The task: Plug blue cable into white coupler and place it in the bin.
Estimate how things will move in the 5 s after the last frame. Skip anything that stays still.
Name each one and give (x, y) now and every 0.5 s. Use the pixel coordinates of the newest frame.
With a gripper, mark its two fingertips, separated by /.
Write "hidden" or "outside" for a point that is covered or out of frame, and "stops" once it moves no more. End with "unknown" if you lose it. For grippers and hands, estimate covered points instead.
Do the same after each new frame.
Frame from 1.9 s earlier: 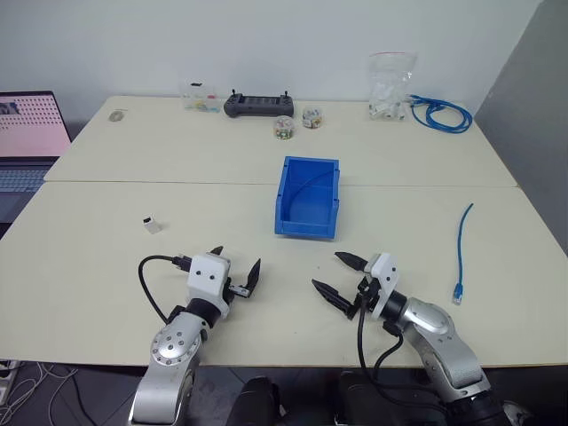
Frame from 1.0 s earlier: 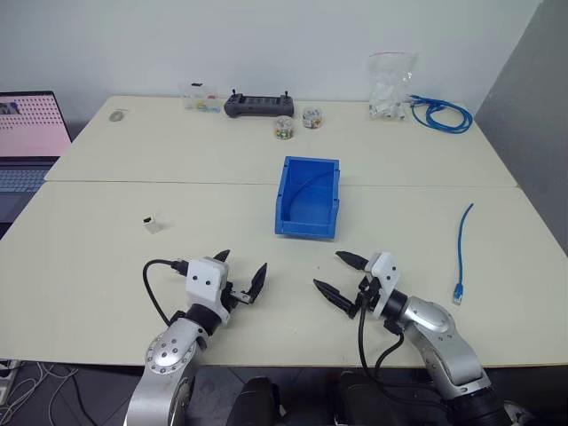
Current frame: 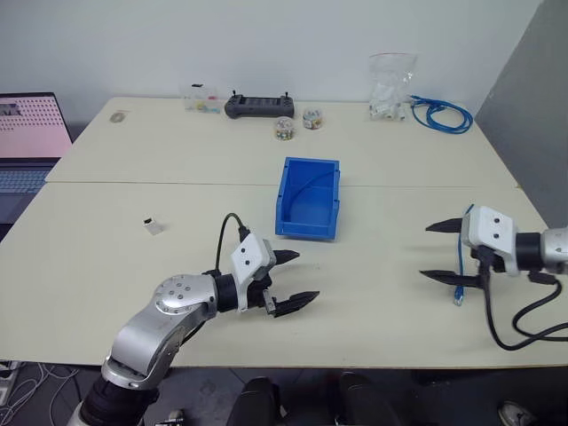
short blue ethernet cable: (460, 254) (455, 253) (449, 251) (437, 271) (360, 282) (327, 284) (316, 285) (304, 286) (311, 283) (319, 281) (342, 262)
white coupler: (152, 225) (147, 229) (142, 233) (144, 231) (146, 228) (148, 227) (146, 227) (144, 228) (146, 227) stops
left gripper: (300, 255)/(320, 292) (311, 257)/(331, 296) (315, 257)/(335, 297) (290, 263)/(307, 302) (241, 282)/(254, 321) (230, 283)/(242, 322) (238, 276)/(249, 315) (246, 268)/(256, 307) (256, 275)/(262, 302) (267, 283)/(270, 296) (289, 273)/(291, 280)
right gripper: (425, 229)/(419, 271) (440, 249)/(457, 285) (448, 268)/(463, 286) (408, 282)/(411, 288) (318, 280)/(318, 286) (292, 279)/(291, 291) (299, 280)/(297, 304) (305, 281)/(302, 316) (313, 279)/(309, 315) (320, 280)/(317, 317) (323, 277)/(320, 313)

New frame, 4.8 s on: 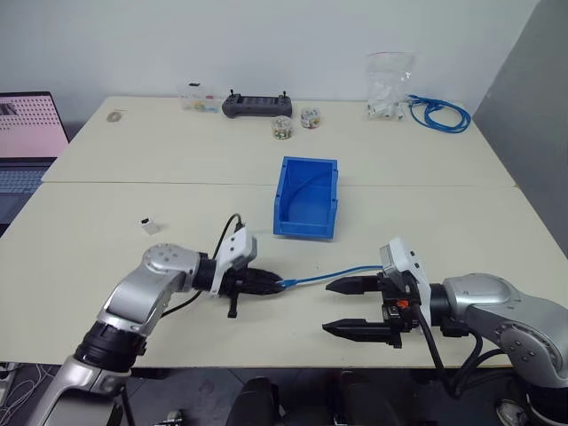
short blue ethernet cable: (332, 275) (357, 243) (383, 210) (398, 195) (400, 193) (402, 191) (399, 192) (393, 194) stops
left gripper: (283, 280)/(285, 288) (298, 262)/(299, 269) (313, 244)/(313, 251) (315, 237)/(317, 245) (303, 237)/(307, 249) (291, 238)/(297, 253) (209, 246)/(240, 254) (139, 236)/(182, 235) (135, 224)/(171, 223) (139, 225)/(162, 223) (155, 229)/(171, 228)
right gripper: (325, 288)/(321, 327) (321, 262)/(319, 292) (317, 237)/(316, 258) (317, 228)/(318, 241) (319, 228)/(319, 237) (320, 227)/(320, 234) (319, 229)/(319, 235) (314, 232)/(313, 237) stops

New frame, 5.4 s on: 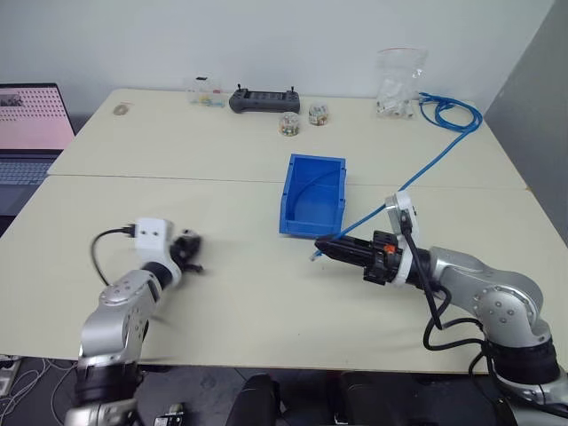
short blue ethernet cable: (395, 196) (399, 214) (361, 215) (335, 216) (332, 217) (334, 218) (335, 221) (345, 206) (354, 192) (368, 152) (364, 105)
white coupler: (187, 236) (279, 287) (285, 289) (288, 290) (288, 290) (287, 290) (287, 290) (286, 277) (286, 264) (289, 229) (307, 179)
left gripper: (182, 234)/(198, 239) (282, 282)/(288, 300) (287, 283)/(291, 301) (288, 283)/(293, 301) (288, 283)/(294, 301) (288, 284)/(293, 301) (288, 284)/(293, 301) (281, 270)/(288, 290) (275, 257)/(284, 279) (264, 223)/(280, 252) (258, 175)/(282, 207)
right gripper: (316, 239)/(314, 244) (319, 267)/(317, 275) (297, 270)/(295, 278) (283, 268)/(283, 277) (281, 273)/(283, 282) (283, 274)/(284, 283) (283, 274)/(285, 283) (285, 259)/(286, 267) (288, 243)/(287, 251) (294, 207)/(291, 214) (325, 152)/(319, 161)

